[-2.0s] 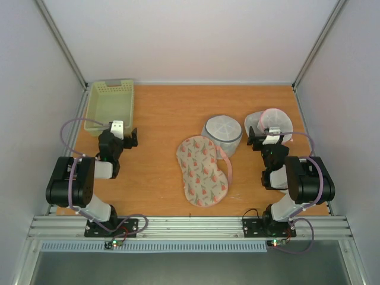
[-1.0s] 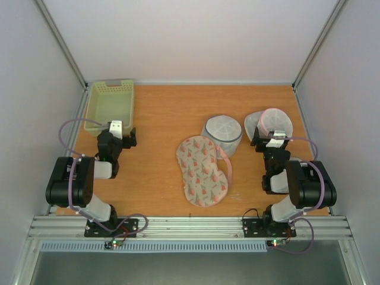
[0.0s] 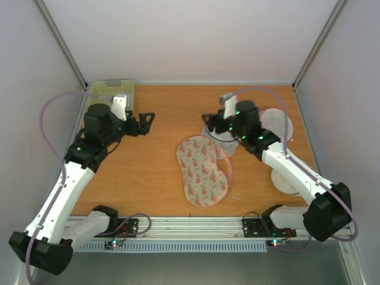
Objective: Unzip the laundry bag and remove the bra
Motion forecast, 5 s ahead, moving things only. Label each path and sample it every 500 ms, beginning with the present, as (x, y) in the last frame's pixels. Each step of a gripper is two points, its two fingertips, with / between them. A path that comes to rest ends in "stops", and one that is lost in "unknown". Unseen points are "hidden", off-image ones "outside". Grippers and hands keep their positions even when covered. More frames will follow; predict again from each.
pink floral mesh laundry bag: (202, 170) (201, 171) (195, 173) (192, 161) (187, 160) (185, 156) (192, 139) (191, 136) (190, 129) (185, 121) (179, 116)
robot's left gripper: (134, 110)/(155, 114) (149, 145)/(167, 150) (150, 142)/(168, 146) (155, 135)/(171, 143) (162, 130)/(171, 152) (171, 143)/(174, 153) (165, 135)/(165, 136) (159, 133)/(159, 134) (156, 123)/(158, 125) (131, 110)/(155, 118) (154, 118)/(170, 134)
robot's right gripper: (206, 109)/(222, 108) (205, 160)/(223, 157) (204, 163)/(204, 163) (198, 148)/(198, 148) (202, 150)/(202, 150) (197, 147)/(197, 147) (208, 120)/(225, 102) (218, 122)/(228, 106) (221, 117)/(221, 117) (215, 114)/(216, 114) (207, 116)/(208, 116)

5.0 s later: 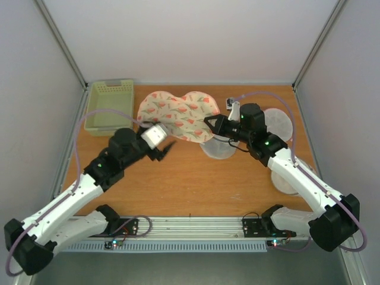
pink floral mesh laundry bag: (179, 115) (173, 114) (170, 111) (168, 110) (166, 124) (172, 141) (173, 145) (173, 144) (173, 144) (171, 142) (170, 141)
robot's left gripper: (161, 122)/(176, 141) (193, 129)/(196, 150) (188, 117)/(195, 132) (180, 120)/(184, 127) (180, 133)/(180, 134) (180, 139)/(181, 140) (181, 141)/(182, 141) (182, 140)/(182, 141) (182, 140)/(182, 141) (179, 141)/(180, 141) (173, 149)/(174, 149)
robot's right gripper: (207, 116)/(207, 116) (202, 116)/(202, 116) (200, 112)/(201, 112) (197, 113)/(197, 113) (190, 100)/(201, 99) (204, 112)/(211, 103) (186, 142)/(189, 134) (182, 139)/(184, 134) (182, 136)/(183, 134) (186, 131)/(186, 131) (198, 125)/(198, 125)

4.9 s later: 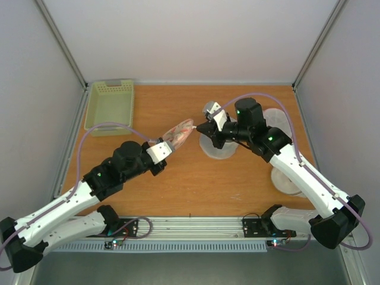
pink floral mesh laundry bag: (169, 141) (175, 148) (179, 155) (172, 156) (177, 155) (182, 154) (184, 153) (186, 145) (180, 147) stops
robot's left gripper: (174, 147)/(174, 148) (177, 149)/(184, 165) (182, 138)/(194, 155) (177, 143)/(186, 149) (179, 146)/(180, 147) (178, 156)/(178, 156) (173, 156)/(179, 167) (175, 140)/(189, 154) (172, 142)/(186, 151) (164, 134)/(179, 145) (167, 139)/(181, 148)
robot's right gripper: (199, 124)/(199, 124) (198, 132)/(198, 132) (196, 139)/(196, 139) (189, 136)/(189, 136) (188, 136)/(188, 136) (204, 127)/(204, 127) (206, 132)/(206, 132) (194, 134)/(194, 134) (187, 137)/(187, 137) stops

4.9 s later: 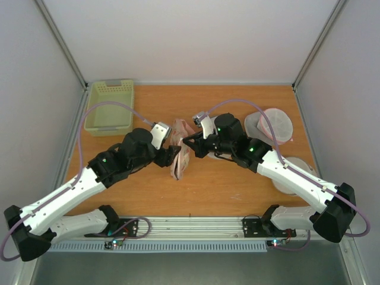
pink floral mesh laundry bag: (180, 148) (179, 148) (180, 150) (186, 155) (188, 159) (179, 165) (177, 165) (179, 166) (187, 166) (187, 170) (179, 172)
black bra: (179, 153) (177, 153) (178, 154) (183, 157) (187, 164) (178, 169) (176, 170) (177, 170) (185, 173) (188, 174) (183, 179)
robot's left gripper: (167, 139)/(181, 148) (169, 142)/(179, 148) (173, 150)/(173, 150) (169, 161)/(169, 161) (162, 155)/(173, 171) (173, 143)/(186, 155) (172, 142)/(183, 150) (179, 148)/(179, 148) (178, 160)/(178, 160) (171, 152)/(174, 156) (171, 140)/(183, 157)
robot's right gripper: (184, 137)/(184, 137) (184, 137)/(184, 137) (189, 135)/(189, 135) (207, 125)/(207, 125) (199, 135)/(199, 135) (189, 139)/(189, 139) (188, 139)/(188, 139) (188, 138)/(188, 138) (204, 127)/(204, 127) (204, 135)/(204, 135) (194, 140)/(194, 140)

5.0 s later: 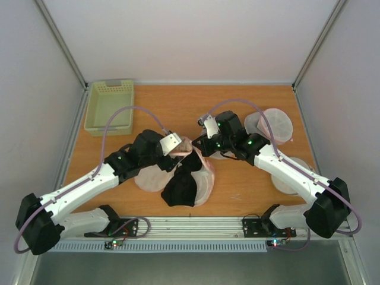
black bra: (182, 179) (182, 179) (187, 176) (190, 175) (192, 175) (189, 180) (186, 183) (185, 182) (184, 183) (182, 184) (175, 184)
robot's left gripper: (172, 140)/(184, 157) (187, 148)/(187, 148) (187, 155)/(187, 155) (184, 153)/(184, 153) (178, 140)/(178, 140) (176, 122)/(178, 124) (161, 110)/(180, 117) (159, 106)/(178, 115) (173, 130)/(192, 138) (181, 139)/(186, 141) (191, 138)/(191, 138)
robot's right gripper: (194, 139)/(194, 139) (193, 137)/(193, 137) (198, 132)/(198, 132) (198, 133)/(198, 133) (200, 133)/(200, 133) (205, 148)/(205, 148) (203, 149)/(203, 149) (203, 148)/(203, 148) (197, 150)/(197, 150) (194, 150)/(194, 150) (189, 155)/(189, 155)

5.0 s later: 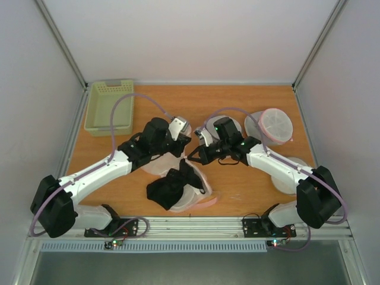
pink floral mesh laundry bag: (178, 170) (175, 159) (175, 157) (178, 155) (185, 159) (186, 155) stops
black bra: (175, 184) (167, 168) (167, 165) (171, 165) (181, 168) (181, 167) (182, 167) (183, 166) stops
robot's left gripper: (191, 138)/(191, 138) (199, 142)/(199, 142) (195, 139)/(195, 139) (191, 135)/(191, 135) (189, 127)/(207, 135) (146, 129)/(165, 130) (139, 161)/(155, 152) (150, 152)/(156, 149) (152, 149)/(153, 149) (154, 150)/(154, 150) (159, 154)/(159, 154)
robot's right gripper: (188, 155)/(188, 155) (192, 152)/(192, 152) (196, 151)/(196, 151) (199, 152)/(207, 152) (211, 138)/(225, 138) (212, 137)/(226, 136) (211, 138)/(225, 137) (208, 142)/(221, 141) (207, 163)/(220, 164) (205, 167)/(216, 169) (197, 154)/(198, 154)

